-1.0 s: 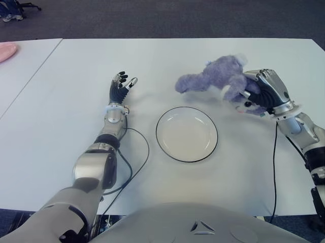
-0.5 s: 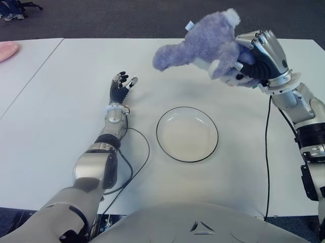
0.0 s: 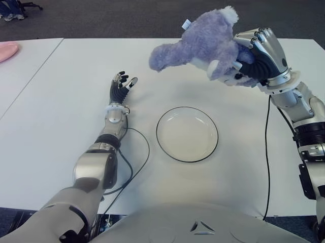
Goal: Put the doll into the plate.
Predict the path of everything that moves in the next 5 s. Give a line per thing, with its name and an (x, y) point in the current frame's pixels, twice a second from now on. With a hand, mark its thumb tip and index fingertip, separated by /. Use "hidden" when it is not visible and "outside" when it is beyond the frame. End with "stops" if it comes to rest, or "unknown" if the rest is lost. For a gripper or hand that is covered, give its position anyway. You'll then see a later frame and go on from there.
purple plush rabbit doll: (213, 50) (192, 61) (178, 91) (177, 106) (179, 117) (181, 122) (179, 121) (175, 117) (175, 111) (178, 107) (181, 104)
white plate with dark rim: (187, 134) (187, 134) (187, 134) (188, 135) (189, 135) (191, 135) (191, 134) (188, 130) (187, 124) (189, 118) (191, 113)
right robot hand: (230, 62)/(232, 38) (210, 73)/(209, 49) (196, 98)/(190, 77) (194, 113)/(187, 93) (196, 124)/(189, 106) (197, 130)/(191, 112) (196, 133)/(189, 111) (194, 137)/(186, 107) (195, 130)/(186, 99) (198, 119)/(191, 89) (202, 110)/(197, 80)

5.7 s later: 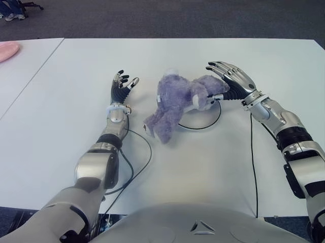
purple plush rabbit doll: (186, 100) (186, 100) (186, 100) (186, 100) (186, 100) (184, 102) (180, 103) (177, 102) stops
right robot hand: (207, 97)/(206, 68) (217, 81)/(215, 54) (227, 70)/(219, 49) (234, 55)/(227, 42) (235, 62)/(234, 50) (225, 75)/(233, 65) (218, 78)/(229, 69) (213, 78)/(226, 70) (210, 78)/(223, 71) (212, 80)/(224, 71) (214, 79)/(225, 71)

